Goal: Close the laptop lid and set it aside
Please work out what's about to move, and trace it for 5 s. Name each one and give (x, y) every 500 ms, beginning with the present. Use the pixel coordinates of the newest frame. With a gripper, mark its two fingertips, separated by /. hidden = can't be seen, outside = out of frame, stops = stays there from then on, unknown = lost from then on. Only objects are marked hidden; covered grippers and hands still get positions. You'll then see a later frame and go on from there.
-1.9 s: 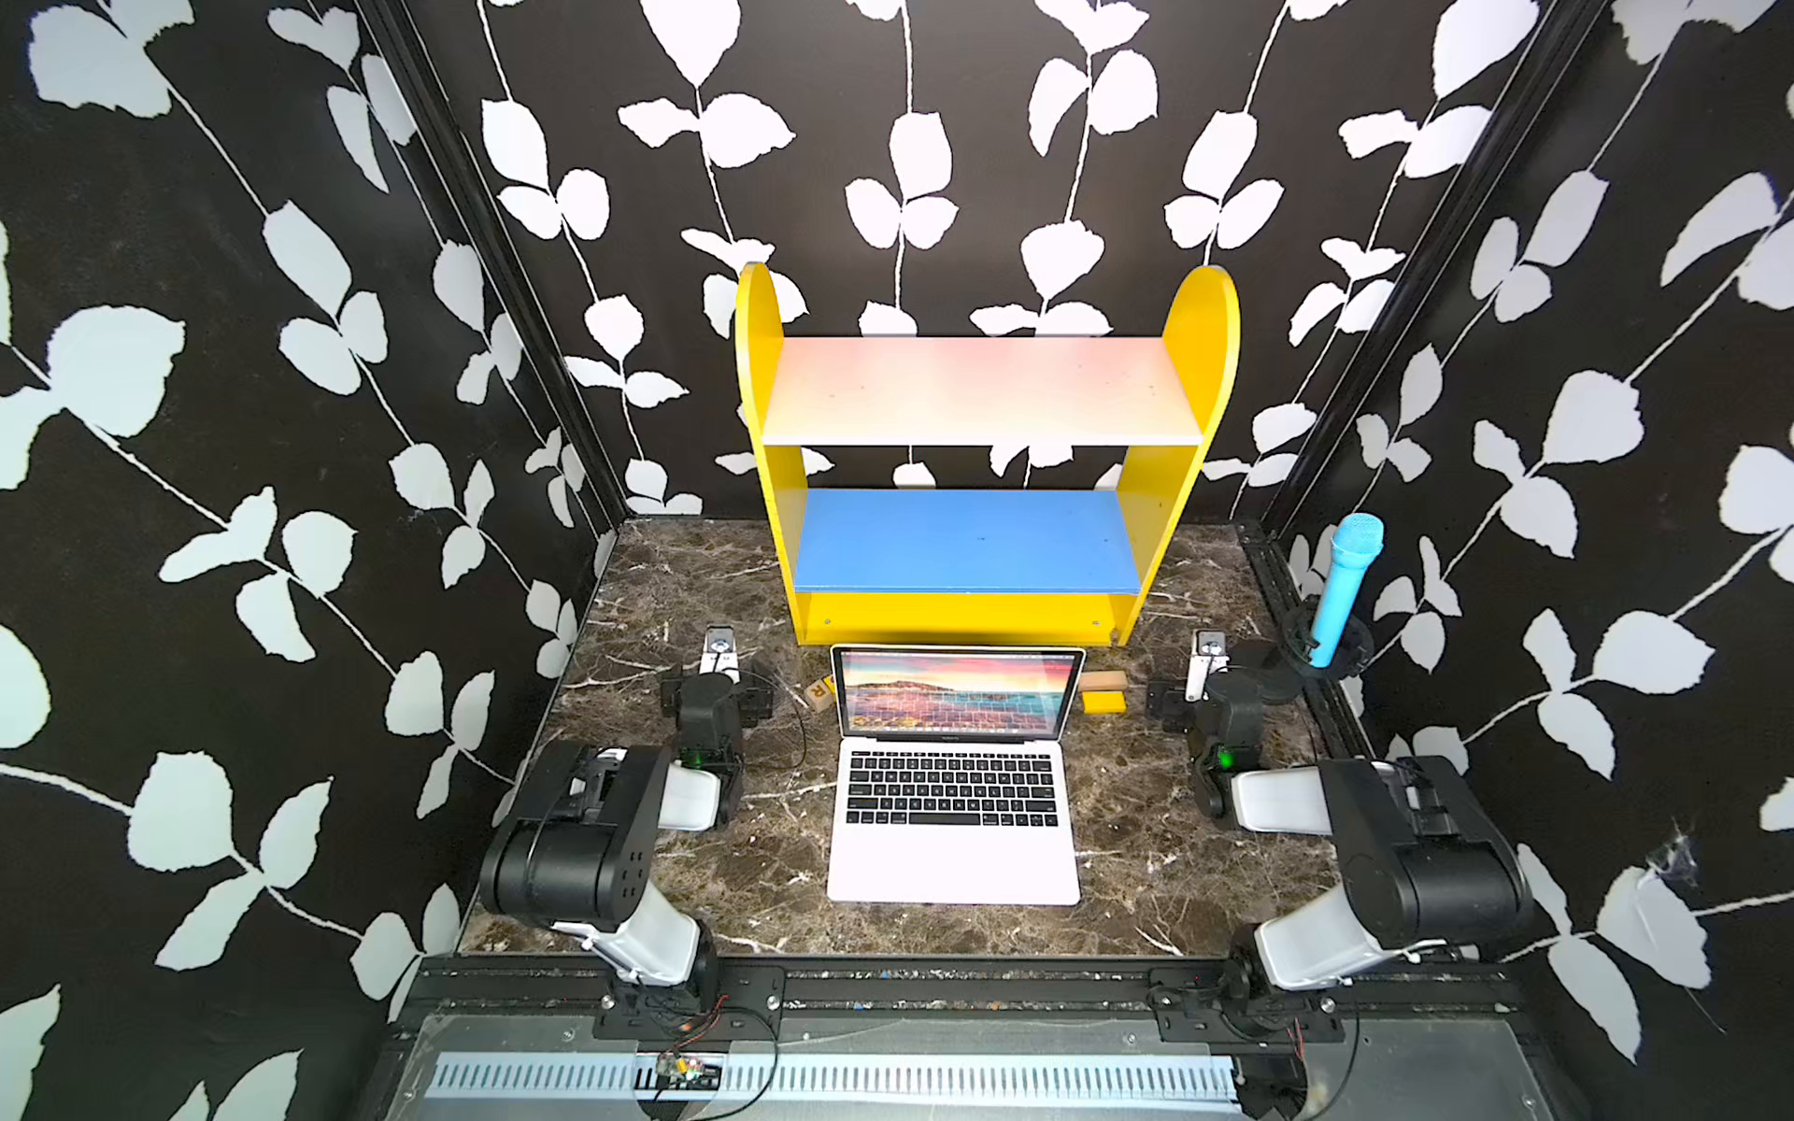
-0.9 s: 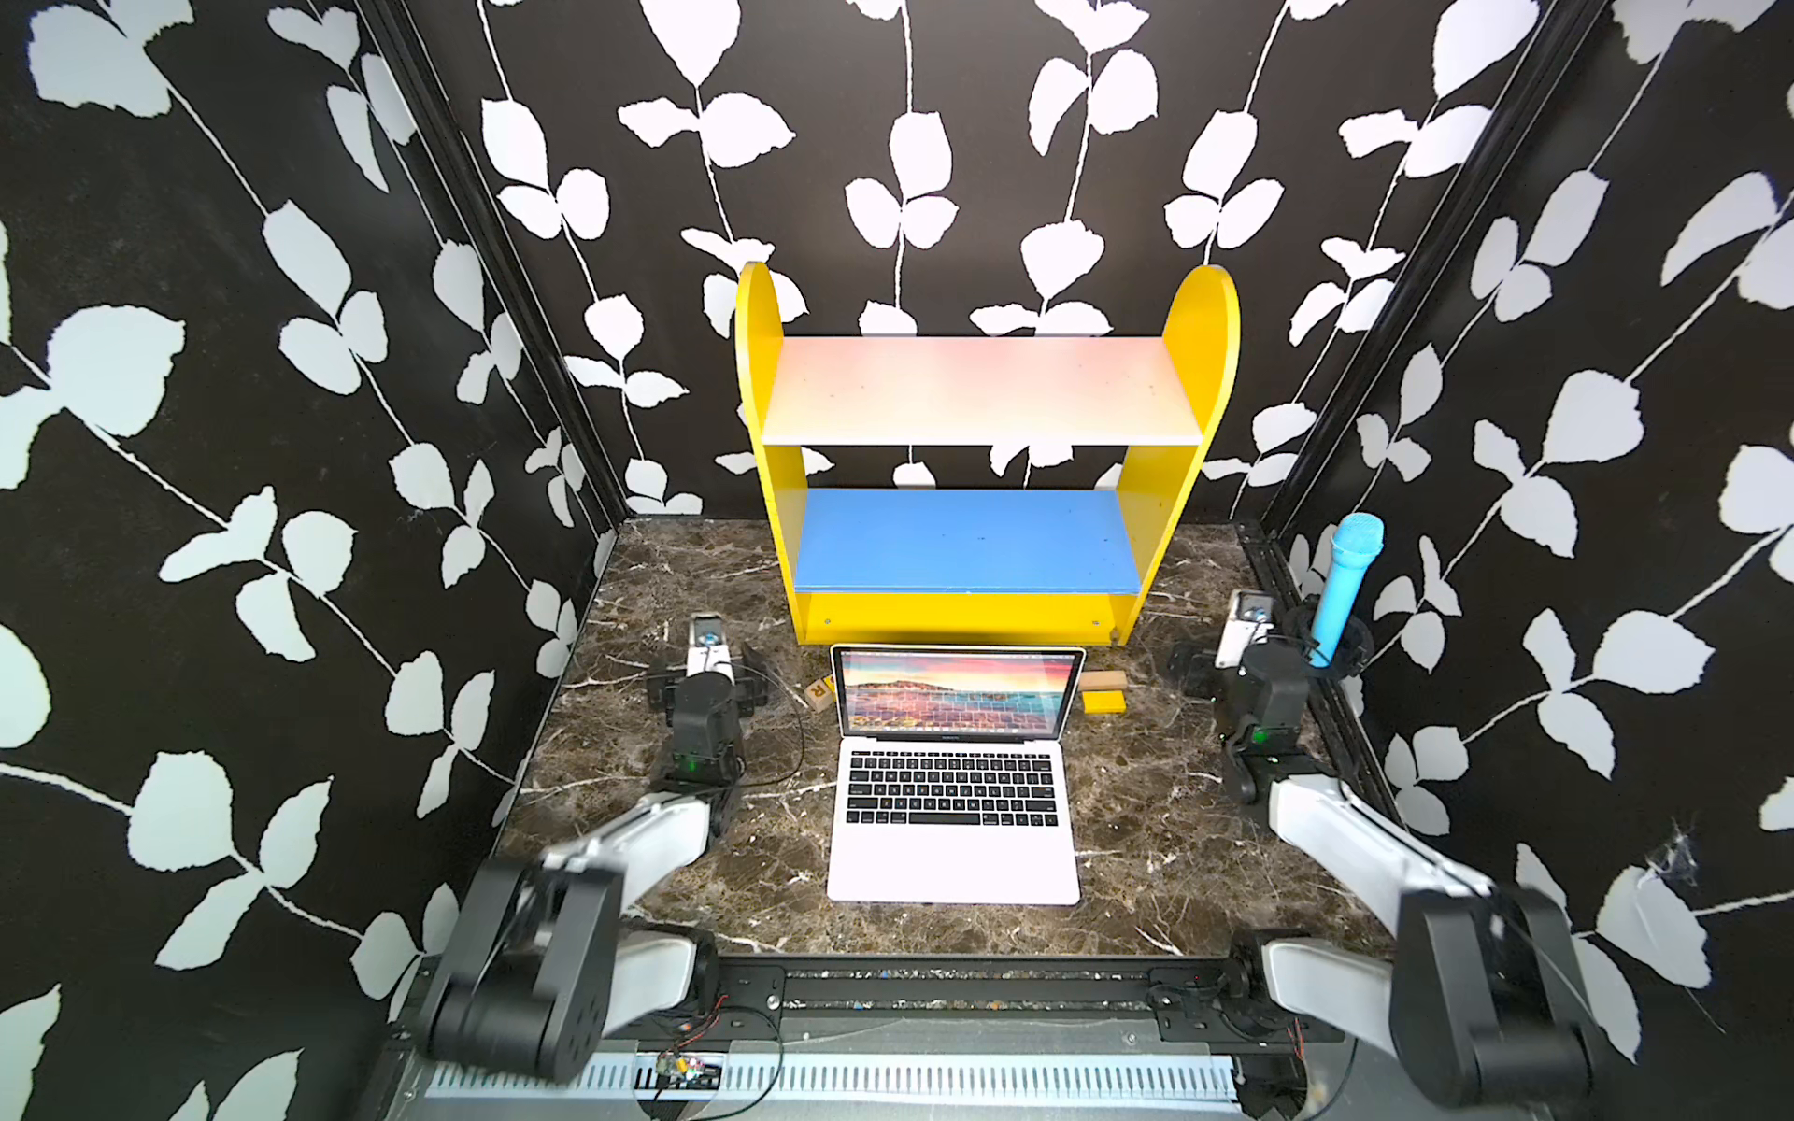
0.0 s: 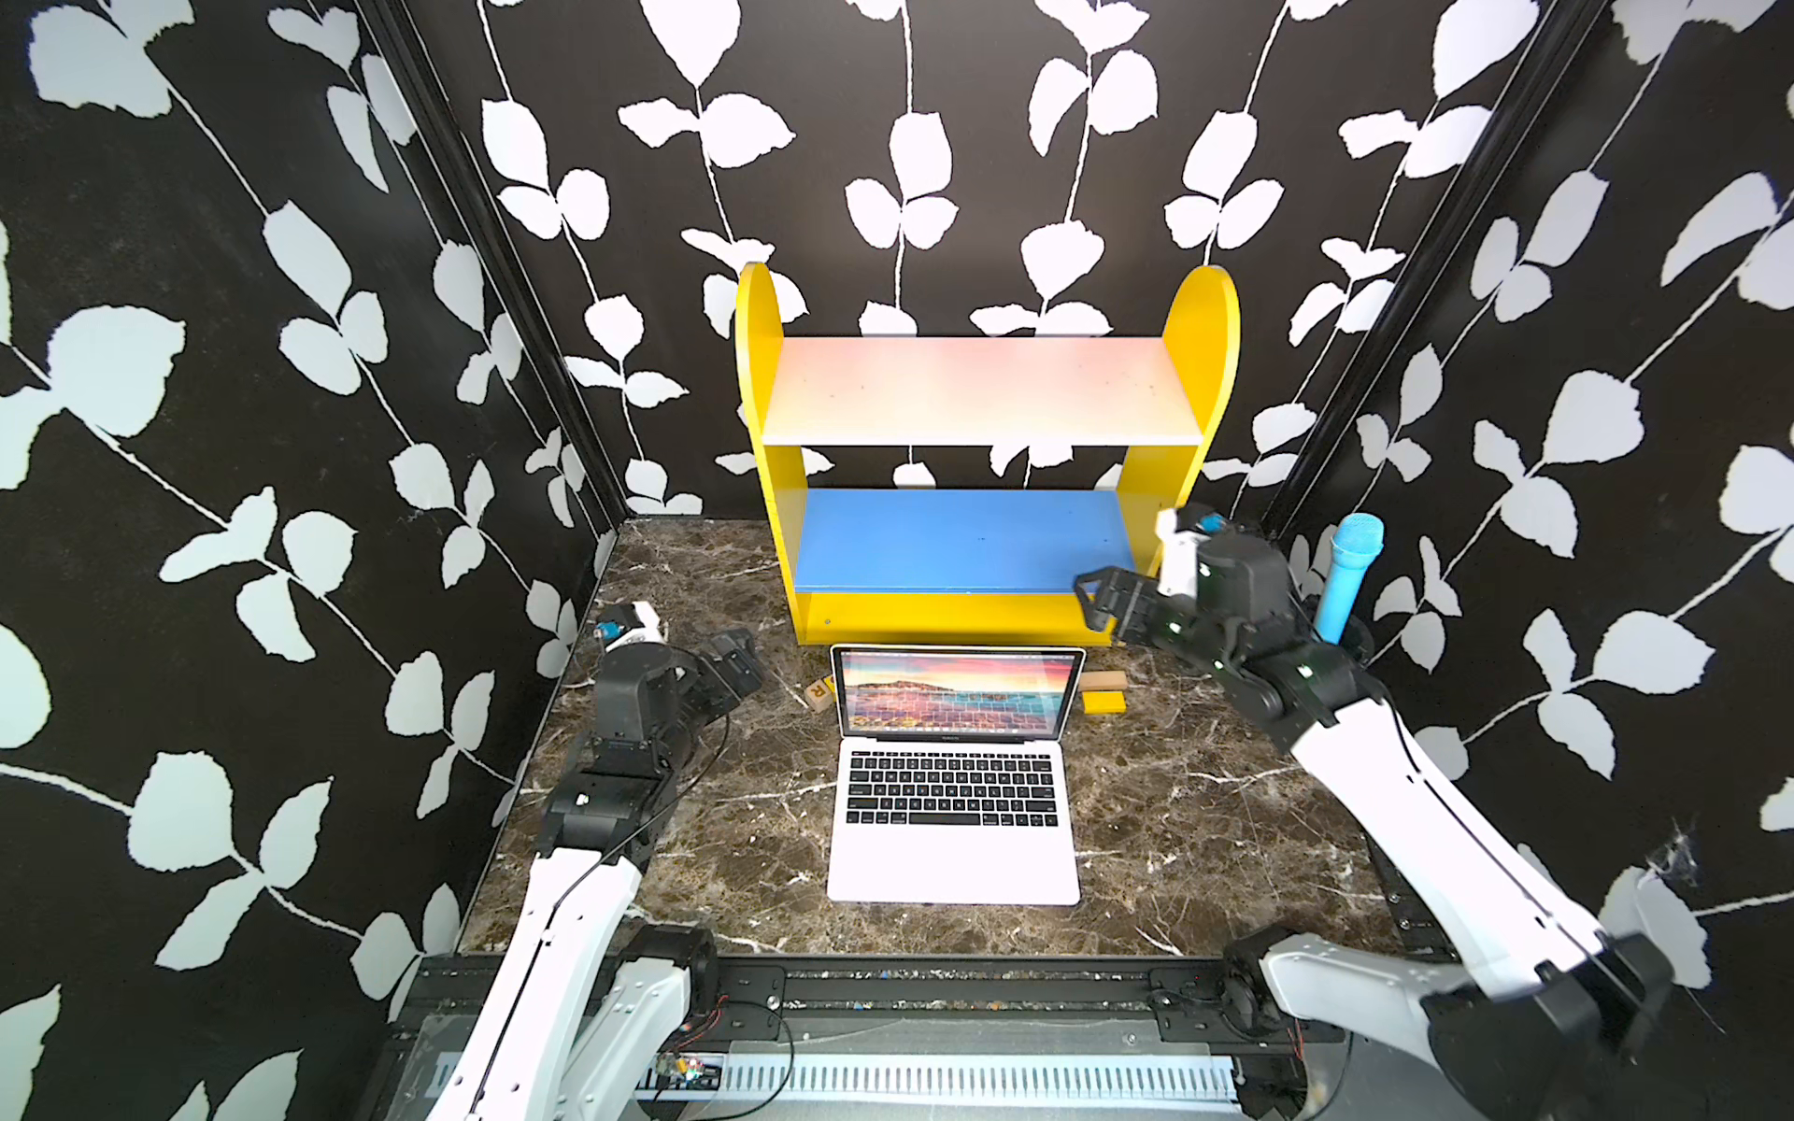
silver laptop: (953, 773) (953, 773) (953, 773) (954, 780) (955, 789) (956, 799) (956, 813) stops
robot's left gripper: (685, 674)/(747, 635) (720, 688)/(786, 665) (710, 698)/(780, 683) (702, 713)/(770, 694) stops
robot's right gripper: (1078, 581)/(1136, 595) (974, 566)/(1030, 563) (929, 582)/(982, 575) (916, 616)/(966, 605) (901, 657)/(948, 638) (903, 684)/(948, 663) (906, 710)/(950, 685) (907, 730)/(950, 703) (905, 751)/(947, 723) (905, 766)/(946, 736) (903, 776)/(945, 745)

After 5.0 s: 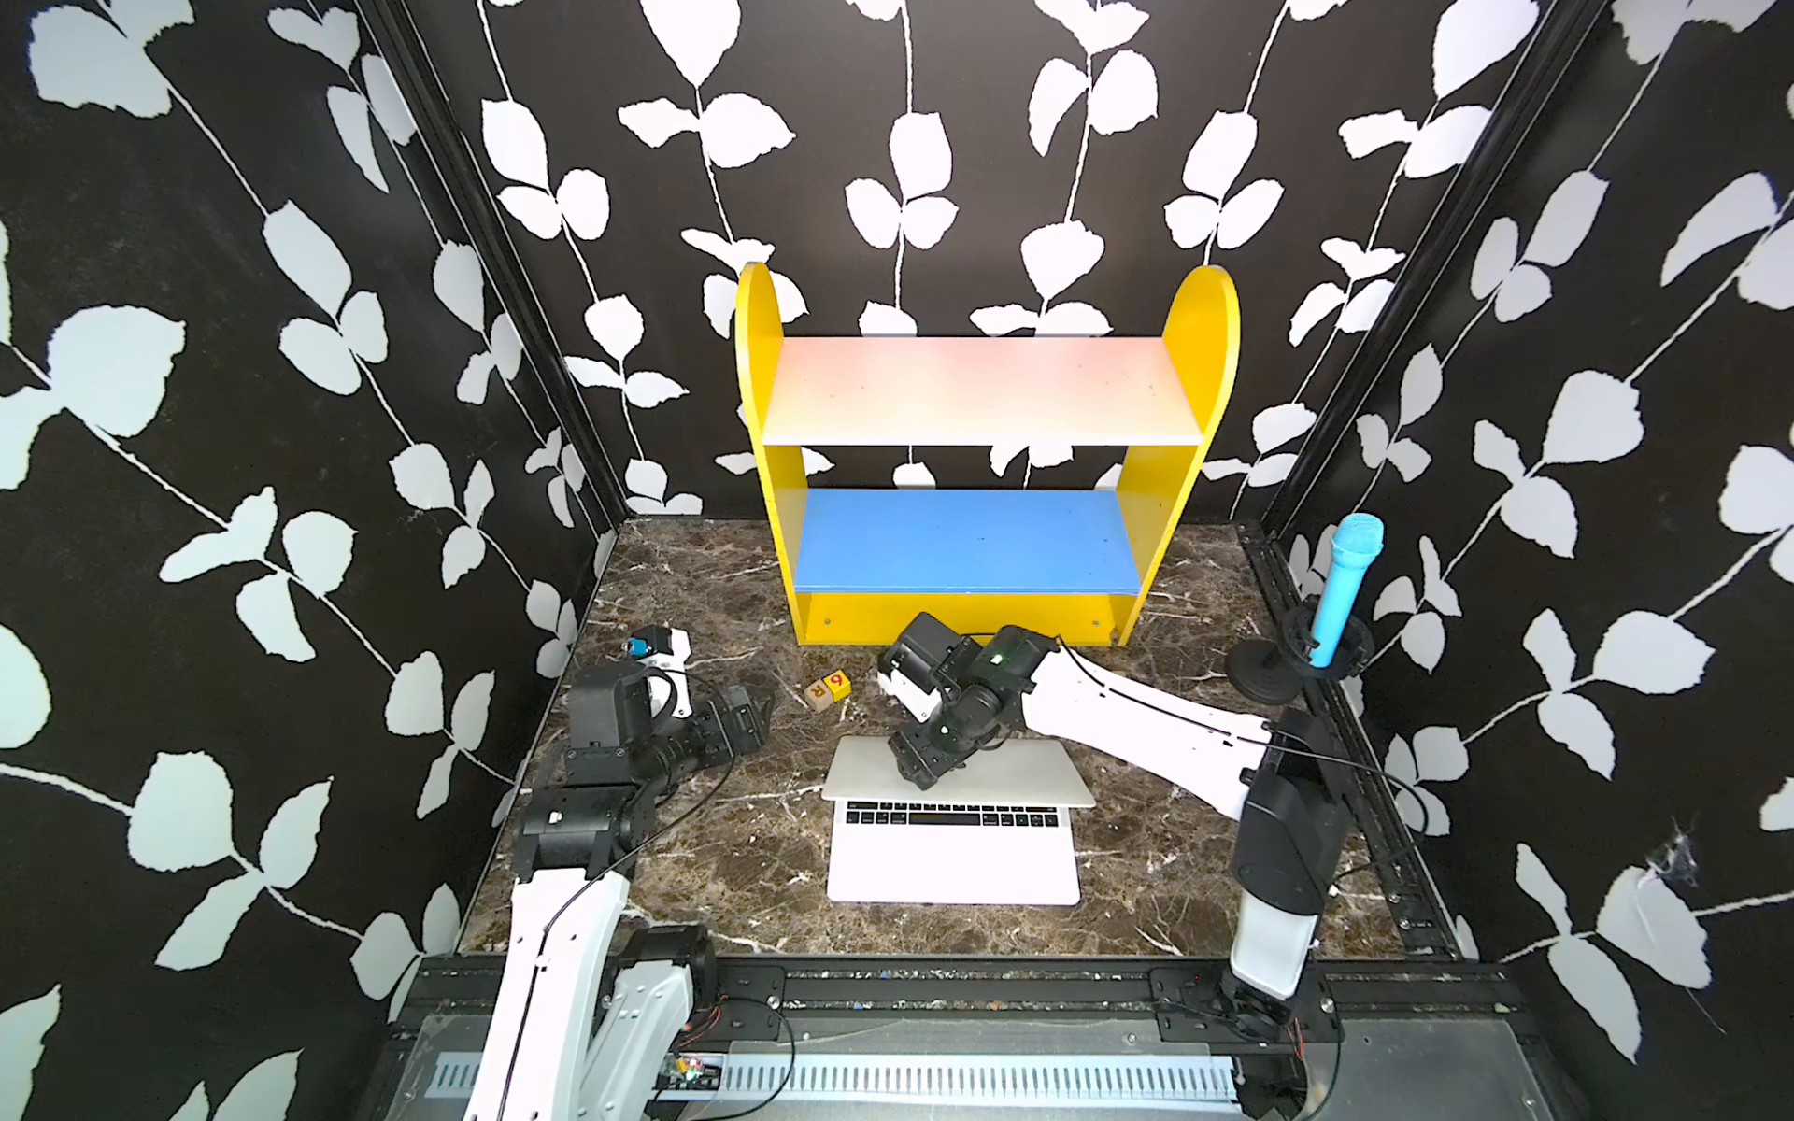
robot's left gripper: (703, 715)/(770, 696) (703, 715)/(770, 696) (704, 716)/(771, 696) (705, 716)/(771, 697) (705, 716)/(771, 697) (705, 716)/(771, 697) (706, 717)/(772, 698) (737, 732)/(790, 709) (786, 764)/(838, 744) (807, 809)/(863, 792) (814, 839)/(872, 824)
robot's right gripper: (903, 775)/(945, 745) (902, 787)/(943, 755) (909, 803)/(949, 771) (913, 815)/(953, 782) (913, 820)/(953, 787) (916, 829)/(956, 795) (918, 832)/(959, 798) (931, 815)/(976, 783) (976, 807)/(1026, 792) (1015, 815)/(1067, 813) (1044, 834)/(1096, 837)

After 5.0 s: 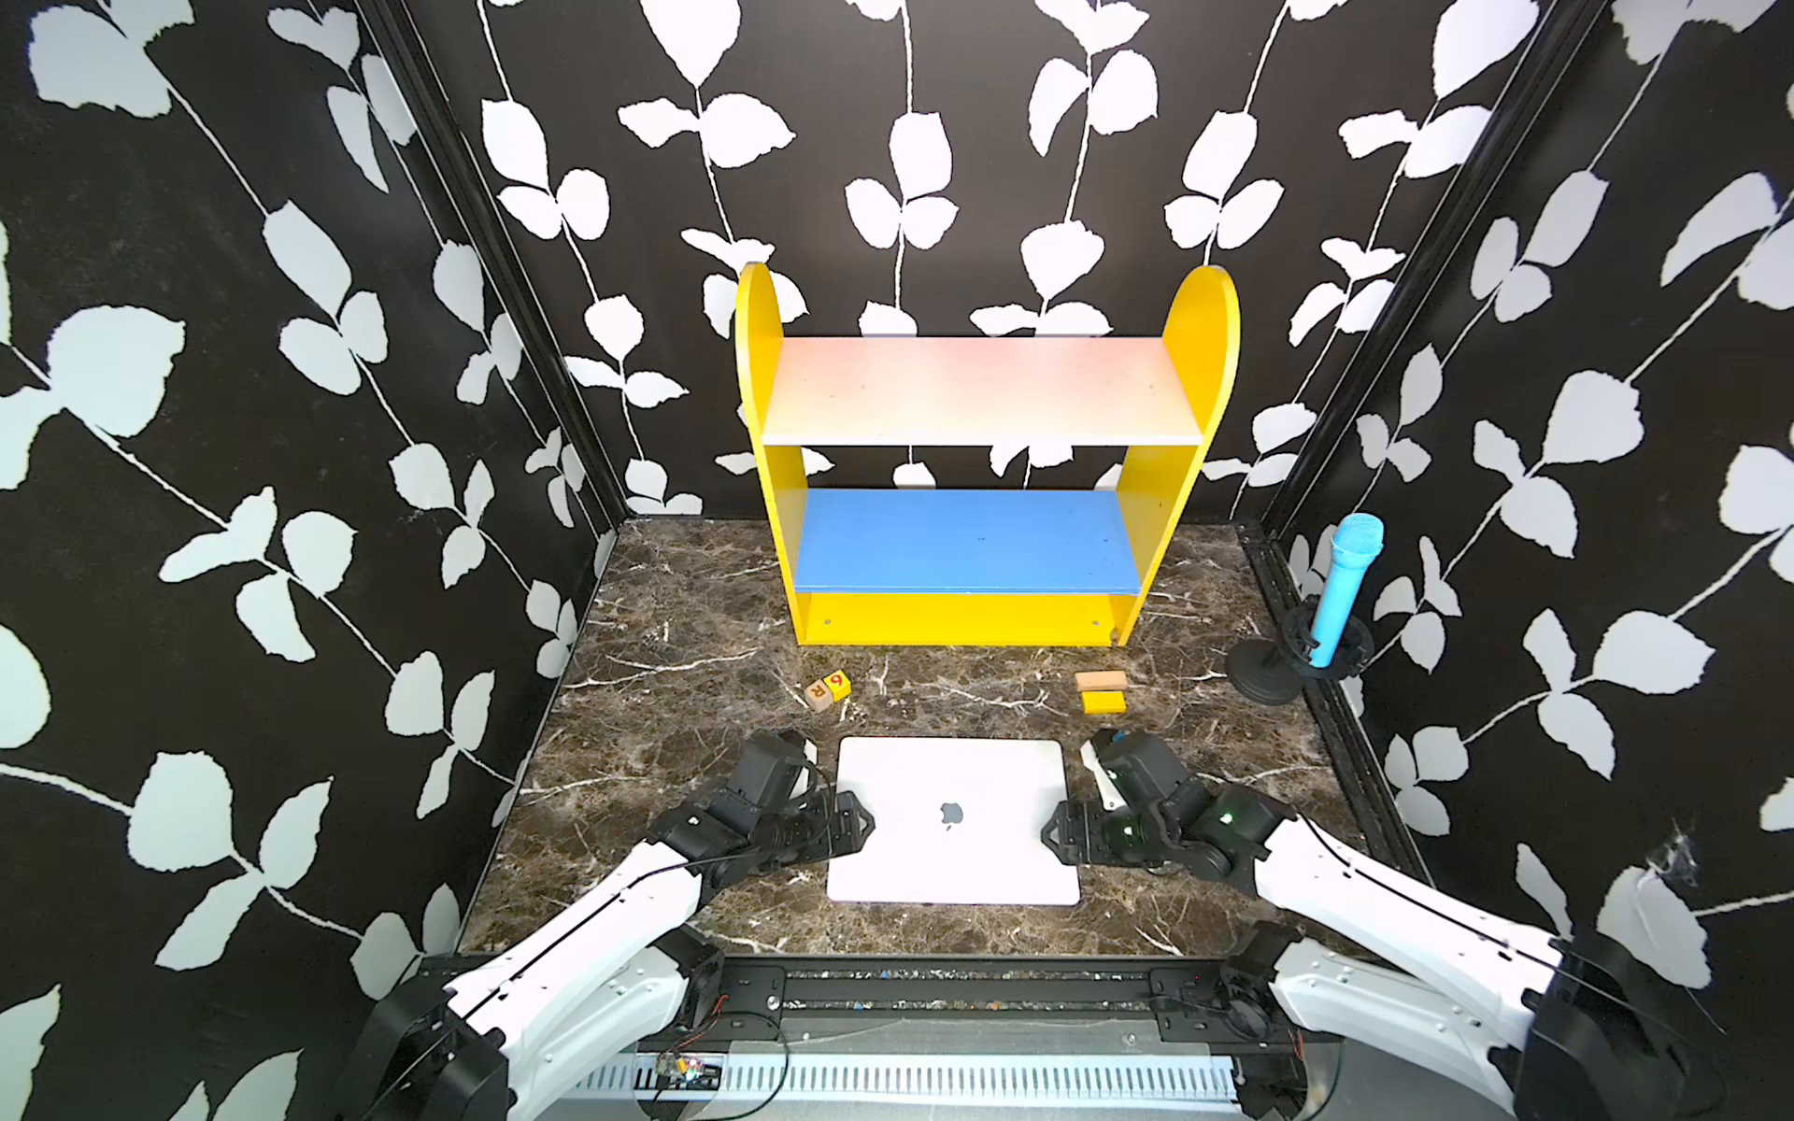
silver laptop: (953, 821) (953, 821) (953, 821) (953, 821) (953, 821) (953, 819) (956, 816) (959, 813) (959, 810) (945, 790) (949, 778)
robot's left gripper: (813, 840)/(871, 826) (816, 850)/(873, 837) (831, 847)/(884, 836) (825, 857)/(877, 846) (832, 861)/(881, 847) (833, 859)/(879, 845) (837, 852)/(878, 836) (841, 848)/(877, 831) (843, 847)/(874, 829) (855, 839)/(879, 823) (872, 823)/(884, 813)
robot's right gripper: (1045, 836)/(1097, 839) (1044, 862)/(1094, 869) (1033, 854)/(1079, 863) (1031, 852)/(1077, 862) (1028, 849)/(1071, 862) (1033, 846)/(1071, 861) (1040, 843)/(1072, 861) (1048, 839)/(1075, 858) (1051, 833)/(1076, 853) (1045, 814)/(1065, 834) (1038, 808)/(1059, 830)

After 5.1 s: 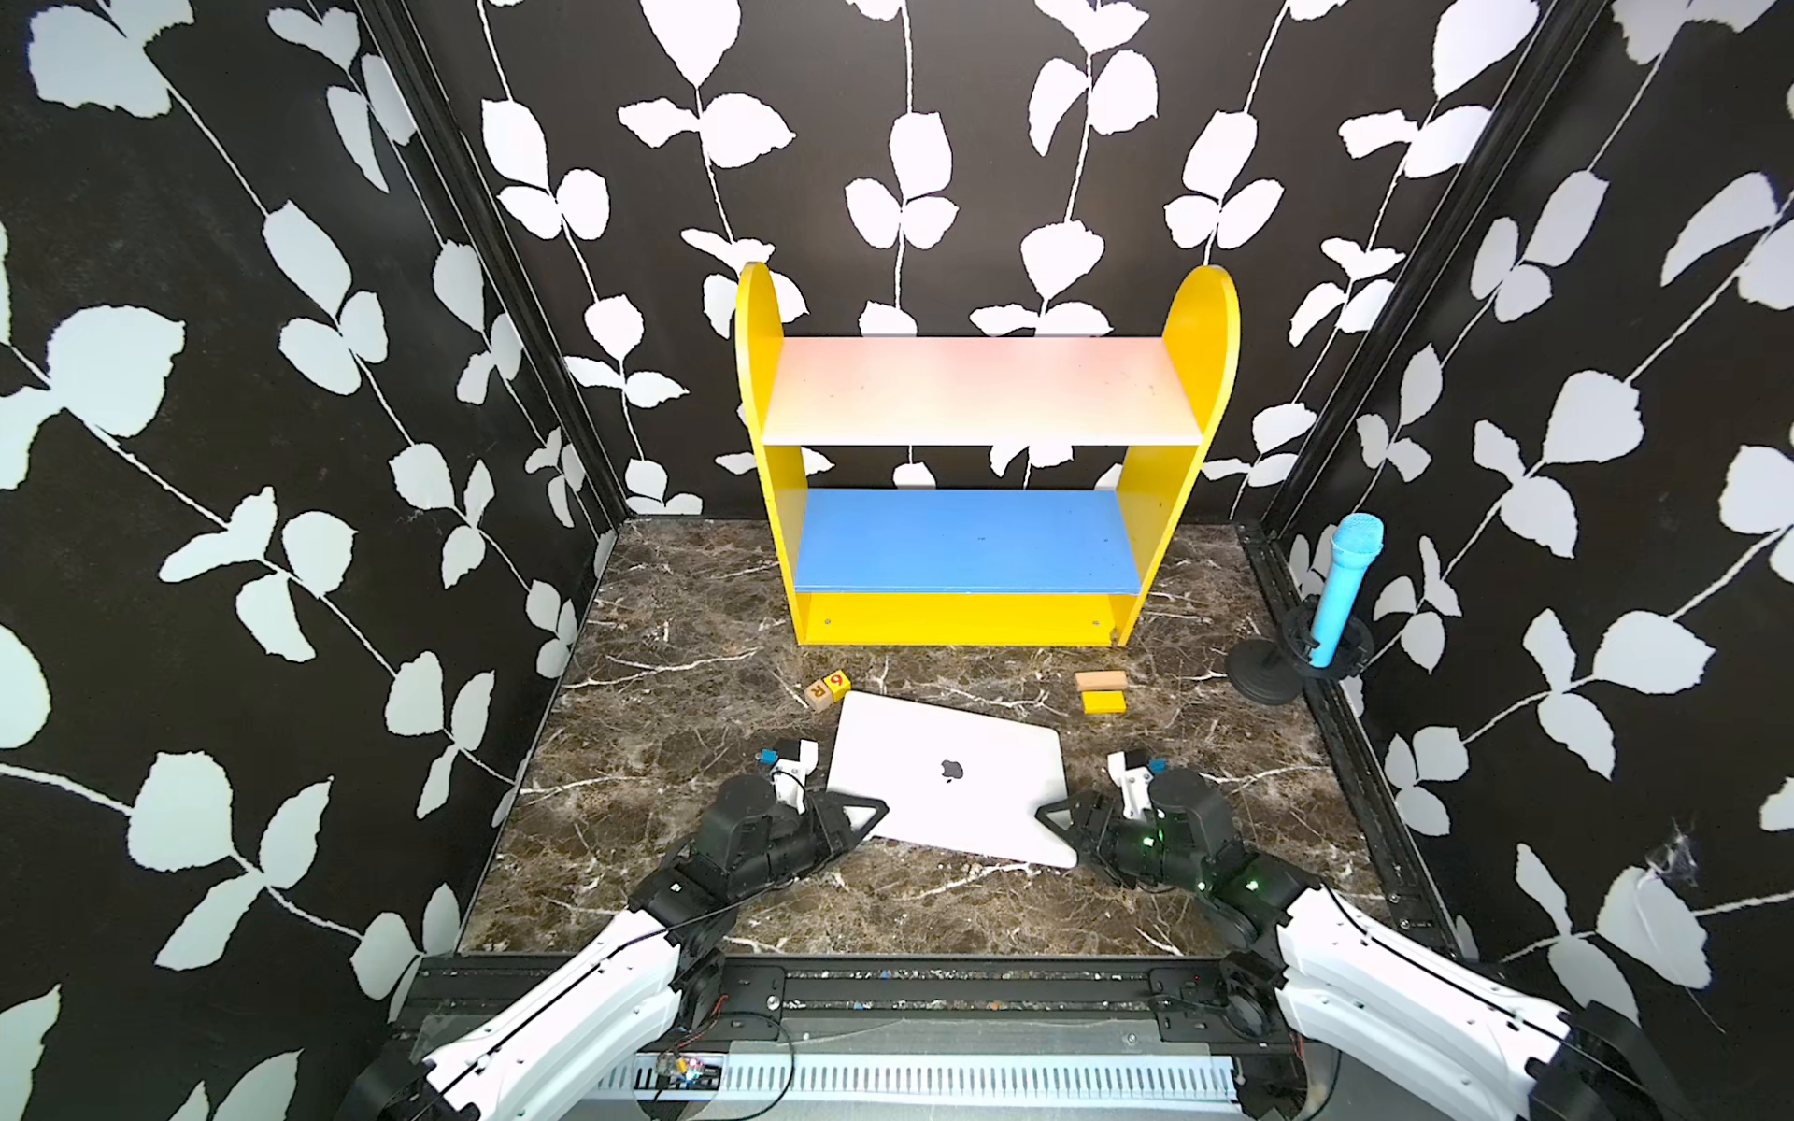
silver laptop: (950, 776) (949, 776) (941, 772) (927, 763) (918, 758) (917, 754) (923, 752) (929, 752) (934, 737) (940, 707) (951, 667)
robot's left gripper: (876, 819)/(885, 812) (877, 813)/(881, 809) (872, 809)/(876, 804) (860, 805)/(862, 799) (857, 805)/(859, 799) (856, 805)/(858, 798) (860, 803)/(862, 796) (858, 810)/(866, 793) (860, 799)/(872, 779) (868, 767)/(876, 752) (877, 725)/(886, 711)
robot's right gripper: (1038, 814)/(1060, 838) (1040, 799)/(1067, 832) (1045, 802)/(1074, 839) (1023, 796)/(1047, 830) (1006, 793)/(1021, 817) (1010, 791)/(1019, 808) (1024, 786)/(1031, 799) (1034, 774)/(1038, 785) (1041, 761)/(1044, 769) (1051, 738)/(1053, 745) (1062, 706)/(1064, 713)

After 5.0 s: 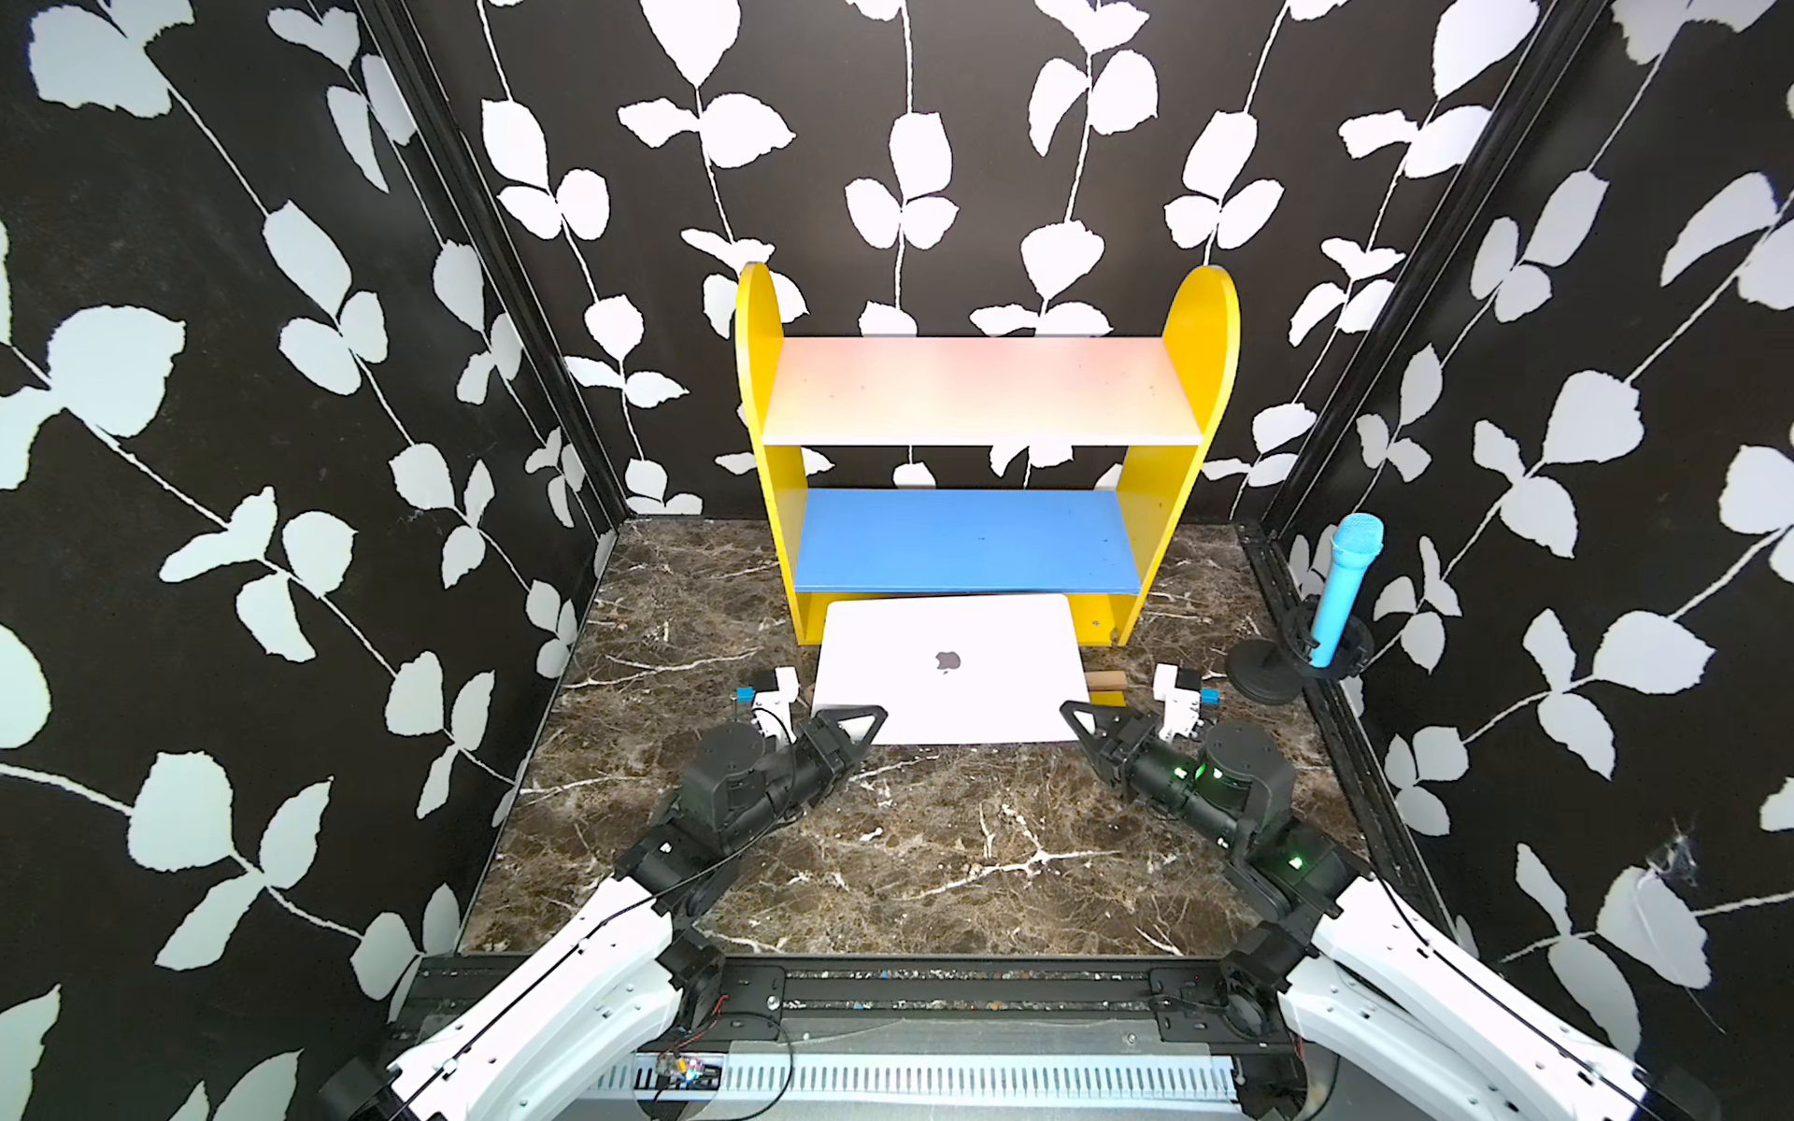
silver laptop: (950, 670) (964, 628) (967, 580) (974, 545) (981, 521) (975, 518) (970, 521) (968, 523) (963, 525) (963, 517) (969, 491)
robot's left gripper: (876, 728)/(886, 713) (887, 689)/(896, 675) (906, 644)/(916, 631) (921, 612)/(932, 600) (933, 585)/(944, 571) (936, 583)/(947, 569) (928, 584)/(939, 571) (927, 590)/(938, 576) (925, 593)/(936, 580) (921, 593)/(932, 581) (909, 577)/(920, 567)
robot's right gripper: (1062, 708)/(1064, 715) (1078, 674)/(1080, 681) (1084, 635)/(1086, 641) (1088, 607)/(1090, 614) (1091, 578)/(1093, 586) (1084, 573)/(1087, 582) (1085, 577)/(1086, 586) (1085, 579)/(1087, 587) (1087, 577)/(1089, 585) (1087, 576)/(1088, 584) (1099, 560)/(1099, 567)

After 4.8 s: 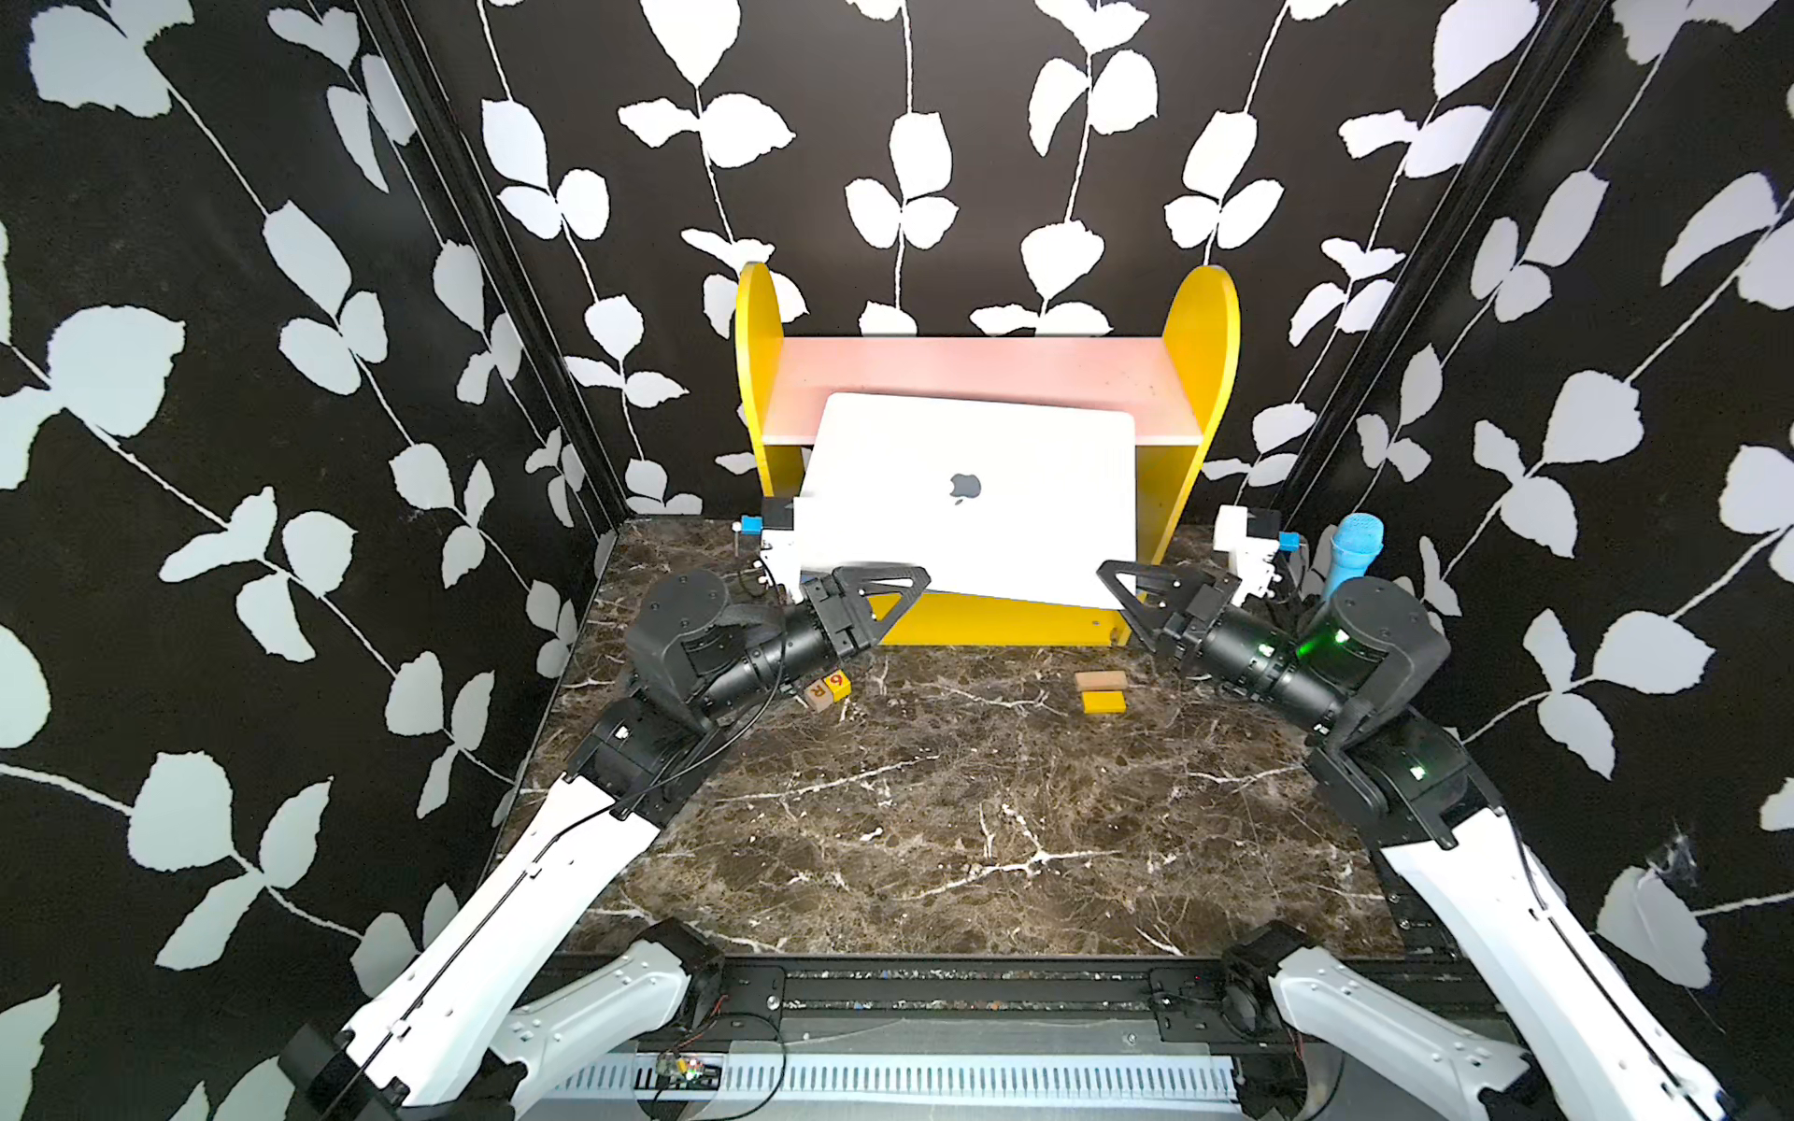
silver laptop: (967, 496) (971, 481) (961, 474) (966, 466) (969, 456) (972, 449) (978, 441) (982, 438) (992, 427) stops
robot's left gripper: (911, 582)/(921, 571) (922, 556)/(935, 545) (908, 473)/(920, 462) (883, 468)/(904, 457) (838, 527)/(874, 528) (833, 563)/(876, 556) (839, 538)/(872, 526) (846, 496)/(872, 482) (861, 461)/(878, 448) (858, 441)/(884, 418) (826, 431)/(858, 401)
robot's right gripper: (1100, 569)/(1100, 576) (1099, 533)/(1101, 540) (1096, 510)/(1097, 517) (1107, 484)/(1108, 492) (1110, 471)/(1111, 480) (1114, 458)/(1115, 467) (1115, 457)/(1116, 466) (1118, 453)/(1118, 462) (1125, 448)/(1126, 458) (1125, 441)/(1125, 451) (1133, 435)/(1132, 445)

